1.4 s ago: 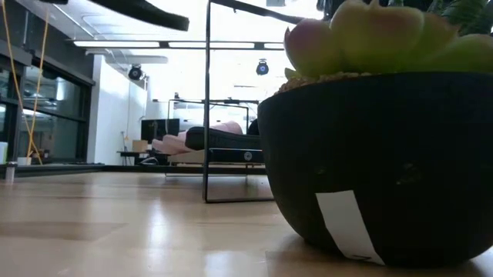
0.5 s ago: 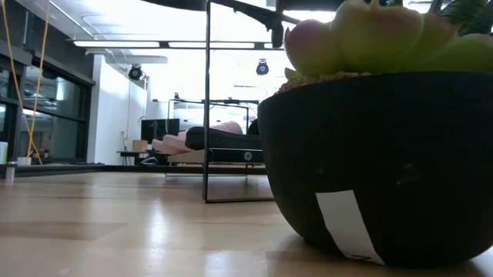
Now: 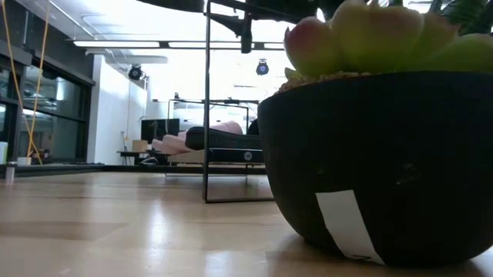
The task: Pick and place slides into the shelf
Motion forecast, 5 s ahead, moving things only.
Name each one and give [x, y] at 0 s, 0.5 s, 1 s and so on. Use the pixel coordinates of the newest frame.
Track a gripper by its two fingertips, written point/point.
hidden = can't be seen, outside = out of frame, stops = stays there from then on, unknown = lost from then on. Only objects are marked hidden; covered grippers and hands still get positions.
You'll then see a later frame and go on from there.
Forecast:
black slide sandal: [181, 2] [184, 2] [187, 1] [194, 1] [204, 1] [212, 2] hidden hidden hidden hidden hidden
robot's right gripper: outside/[204, 19] outside/[203, 26] [201, 3]/[204, 30] [202, 7]/[203, 21] [206, 19]/[207, 22] [249, 5]/[250, 8] outside outside outside outside outside

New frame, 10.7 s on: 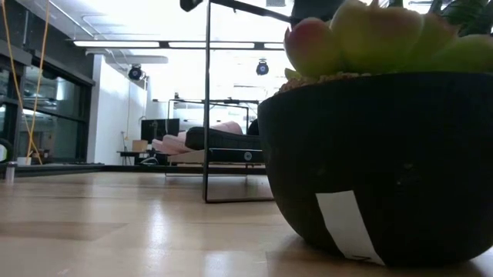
black slide sandal: [327, 8] [339, 44] [325, 61] [310, 78] [299, 92] [291, 105] [285, 122] [283, 126] [279, 130] [275, 131] [274, 131]
robot's right gripper: outside [344, 10]/[344, 11] [361, 45]/[361, 45] [356, 68]/[357, 68] [357, 74]/[358, 75] [354, 91]/[355, 92] [352, 99]/[353, 100] [352, 100]/[352, 101] [347, 103]/[351, 112] [344, 114]/[349, 123] [346, 117]/[355, 134]

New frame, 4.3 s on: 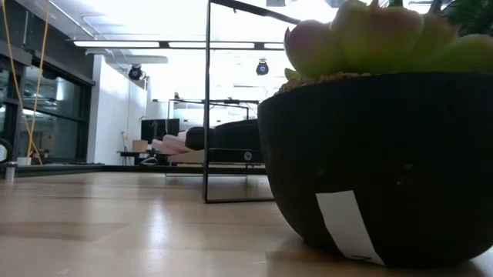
black slide sandal: [276, 132] [275, 131] [274, 131] [273, 131] [273, 130] [273, 129] [273, 129] [273, 129] [273, 129] [270, 132] [261, 134]
robot's right gripper: [344, 110]/[348, 118] [346, 120]/[352, 131] [346, 116]/[356, 134] [362, 115]/[373, 132] [364, 72]/[374, 89] [361, 72]/[369, 90] [346, 95]/[353, 114] [336, 112]/[343, 131] [330, 125]/[338, 144] [323, 126]/[325, 131] [318, 117]/[318, 117]

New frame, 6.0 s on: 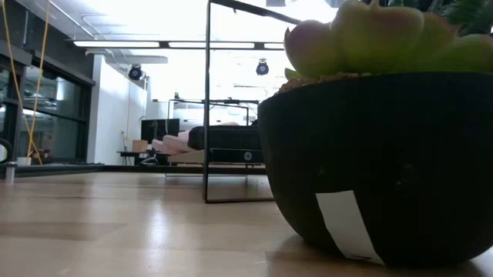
black slide sandal: [243, 138] [243, 138] [243, 138] [243, 138] [243, 138] [243, 138] [243, 138] [243, 138] [243, 138] [243, 138] [232, 138]
robot's right gripper: [320, 112]/[320, 112] [322, 121]/[322, 121] [320, 118]/[321, 119] [317, 118]/[325, 130] [320, 120]/[327, 132] [319, 118]/[326, 130] [330, 111]/[338, 122] [331, 128]/[334, 131] [333, 145]/[333, 145] [325, 159]/[325, 160] [320, 157]/[320, 157]

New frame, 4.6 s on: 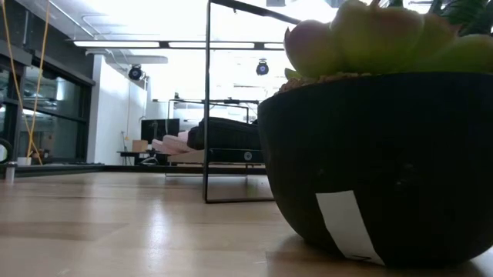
black slide sandal: [243, 138] [230, 138] stops
robot's left gripper: outside outside outside outside outside outside outside [156, 2]/[156, 2] [139, 11]/[139, 11] [138, 19]/[138, 19] [135, 23]/[135, 23]
robot's right gripper: [321, 157]/[321, 158] [318, 154]/[318, 154] [333, 167]/[334, 168] [339, 169]/[340, 169] [333, 156]/[333, 156] [338, 15]/[338, 15] outside outside outside outside outside

